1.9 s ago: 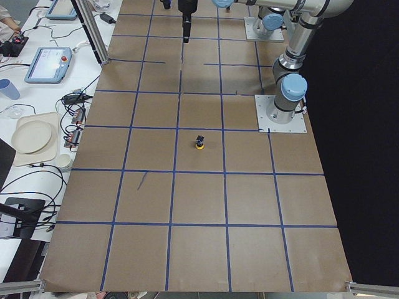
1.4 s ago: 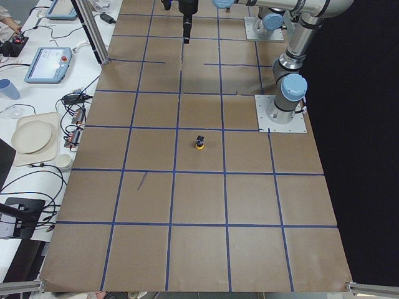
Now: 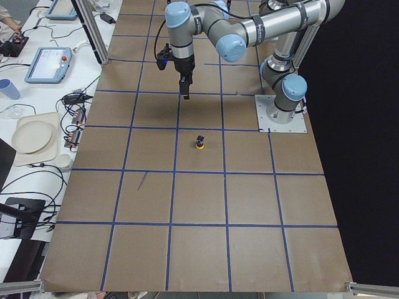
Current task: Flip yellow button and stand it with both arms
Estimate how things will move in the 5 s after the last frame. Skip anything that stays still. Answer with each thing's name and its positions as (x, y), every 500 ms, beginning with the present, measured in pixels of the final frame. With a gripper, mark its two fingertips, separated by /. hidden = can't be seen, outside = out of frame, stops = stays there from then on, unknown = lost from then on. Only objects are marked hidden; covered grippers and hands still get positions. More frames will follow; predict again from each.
yellow and black push button: (199, 143) (199, 143) (199, 143) (199, 143) (199, 143) (199, 143) (199, 138) (197, 120) (196, 105) hidden hidden
robot's left gripper: (188, 101)/(191, 87) (190, 120)/(194, 105) (193, 135)/(199, 120) (195, 146)/(203, 131) (197, 147)/(204, 133) (199, 146)/(206, 133) (201, 144)/(204, 138) (198, 135)/(201, 129) (197, 103)/(200, 96) (196, 61)/(198, 52) (196, 29)/(197, 19)

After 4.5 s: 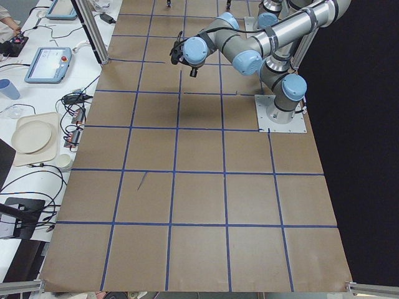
robot's left gripper: (196, 61)/(198, 52) (196, 29)/(197, 19) outside outside outside outside outside stops

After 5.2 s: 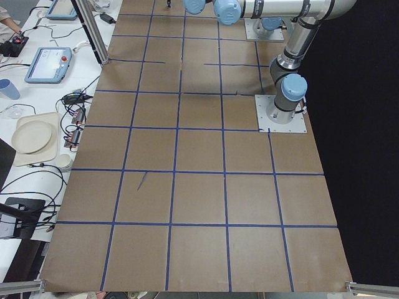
robot's left gripper: outside outside outside outside outside (186, 24)/(186, 4) (185, 38)/(187, 24) (185, 44)/(186, 33) (183, 44)/(186, 33) (184, 47)/(187, 35) (186, 48)/(187, 35)
robot's right gripper: outside outside outside outside outside outside outside outside outside outside (199, 3)/(194, 2)

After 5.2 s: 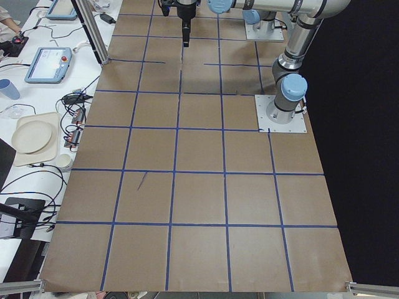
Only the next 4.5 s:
robot's right gripper: (199, 3)/(194, 2) (200, 5)/(195, 4) (201, 5)/(194, 4) outside outside outside outside outside stops

